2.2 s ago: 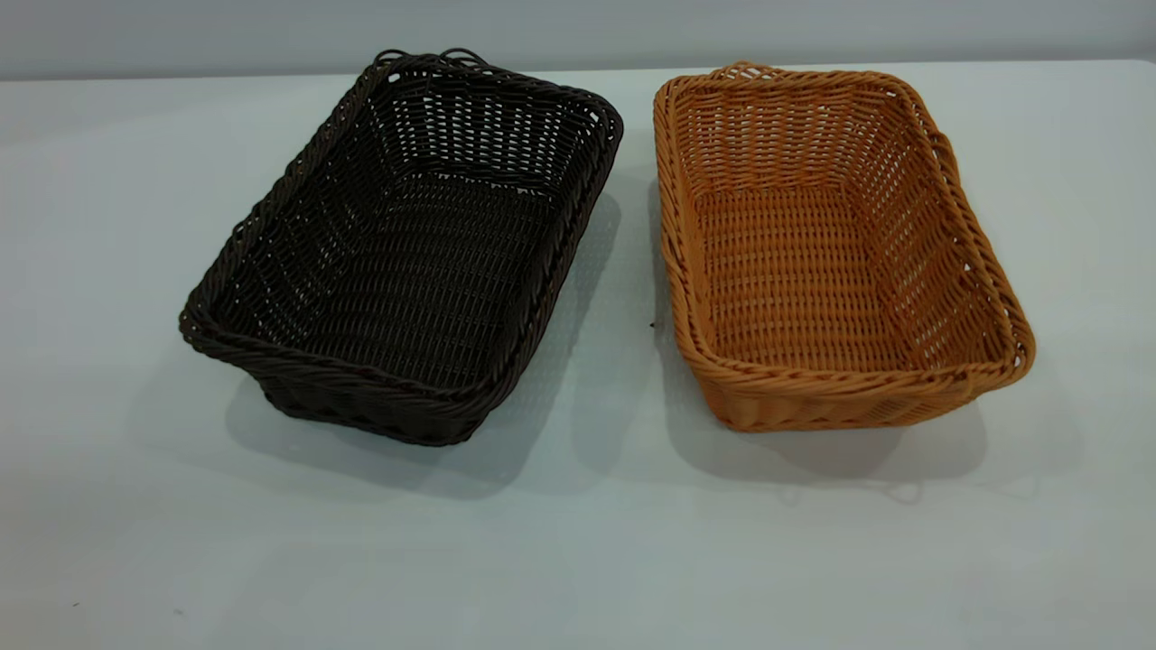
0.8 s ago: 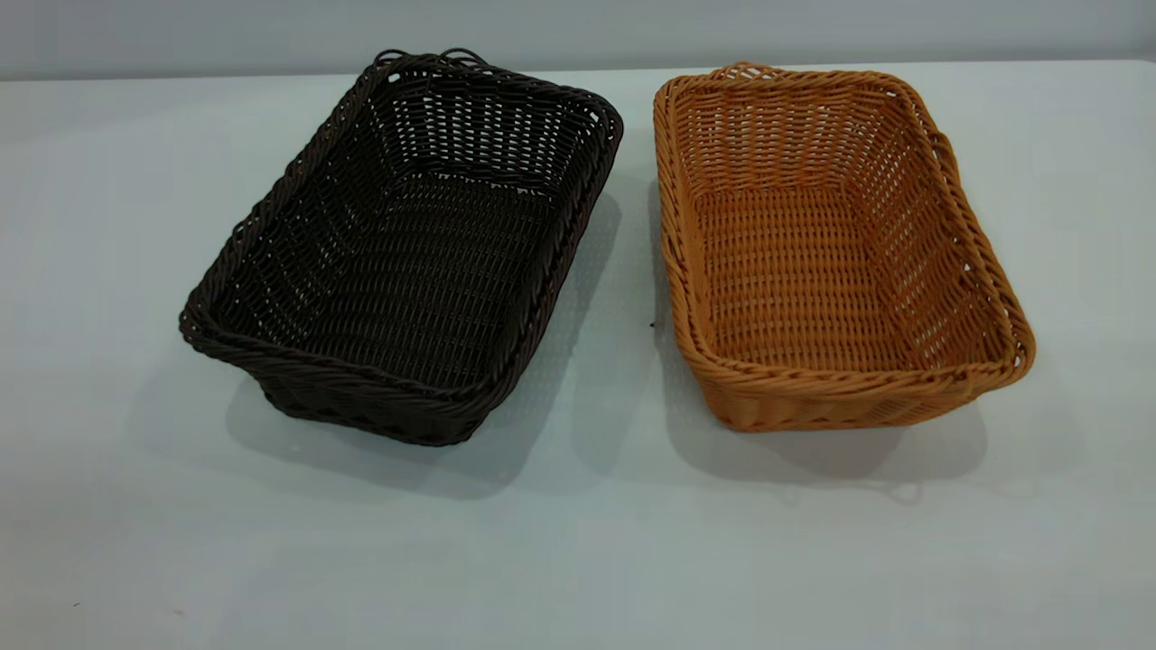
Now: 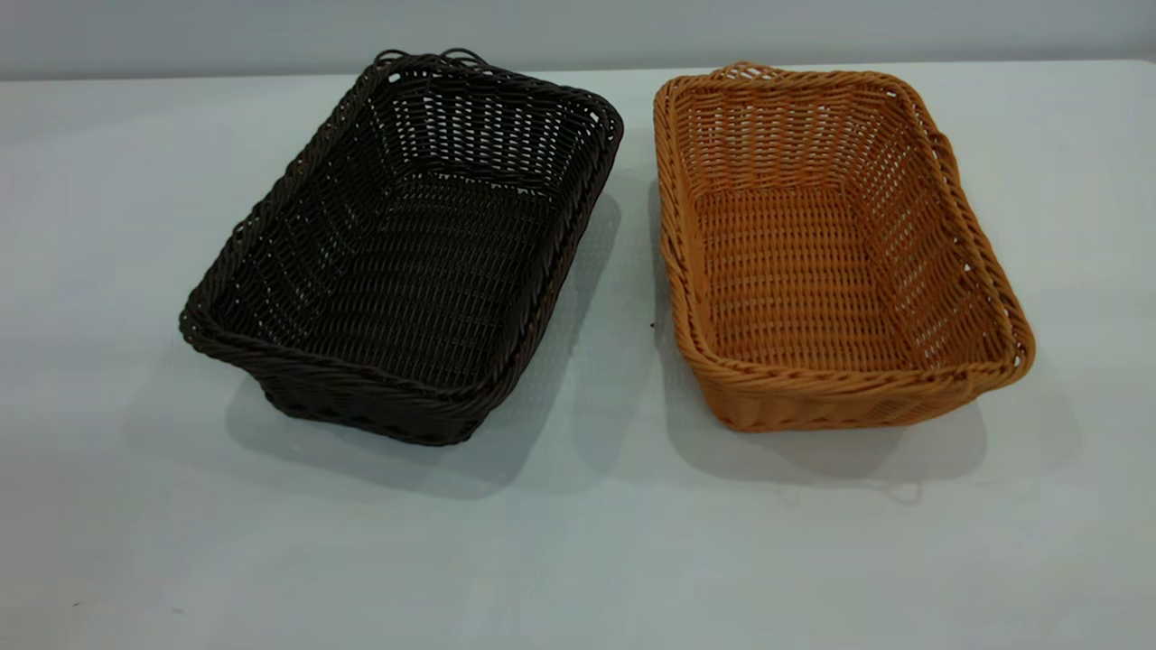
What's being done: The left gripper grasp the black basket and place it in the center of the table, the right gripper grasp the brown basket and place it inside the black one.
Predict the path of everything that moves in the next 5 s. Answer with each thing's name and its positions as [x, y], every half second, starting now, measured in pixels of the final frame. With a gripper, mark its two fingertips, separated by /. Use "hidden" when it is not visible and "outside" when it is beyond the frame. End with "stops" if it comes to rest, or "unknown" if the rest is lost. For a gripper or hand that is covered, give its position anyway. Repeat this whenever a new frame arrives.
black wicker basket: [410, 249] [410, 249] [410, 249] [410, 249] [410, 249] [410, 249] [410, 249] [412, 263] [415, 294] [497, 324] [514, 344]
brown wicker basket: [829, 249] [829, 249] [829, 249] [829, 249] [829, 249] [829, 249] [829, 249] [815, 189] [824, 65] [816, 24] [835, 8]
robot's left gripper: outside outside outside outside outside/[58, 106] [194, 165]/[253, 165] [281, 253]/[323, 256] [299, 263]/[307, 264] [328, 254]/[333, 259] [468, 245]/[468, 253] [504, 249]/[503, 260]
robot's right gripper: outside [1073, 263]/outside [670, 286]/[731, 378] [757, 341]/[797, 428] [804, 375]/[834, 447] [805, 379]/[836, 451] [825, 384]/[852, 444] [857, 357]/[861, 366] [942, 138]/[946, 148] [1018, 13]/[1024, 23] outside

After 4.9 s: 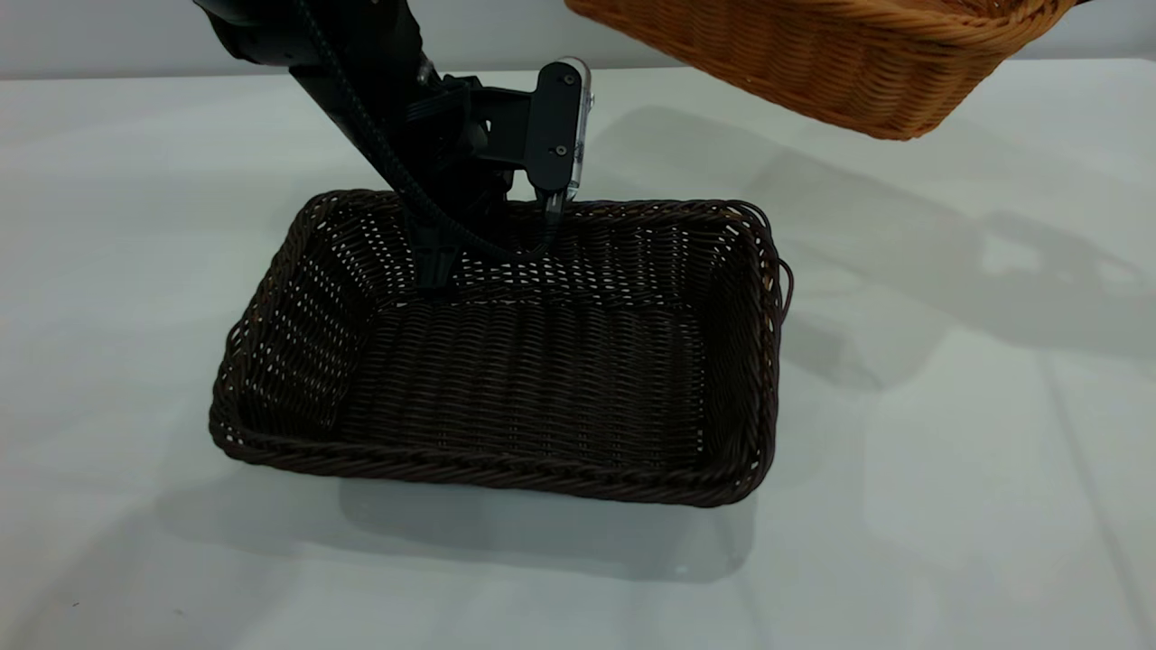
black wicker basket: [511, 348] [526, 320] stops
brown wicker basket: [827, 9] [871, 7] [743, 98] [615, 189] [518, 259] stops
robot's left gripper: [504, 251]/[503, 261] [511, 161]/[511, 210] outside outside outside outside outside outside outside outside outside
robot's right gripper: outside outside outside [793, 150]/[802, 156] [754, 257]/[771, 265] [790, 199]/[867, 219] outside outside outside outside outside

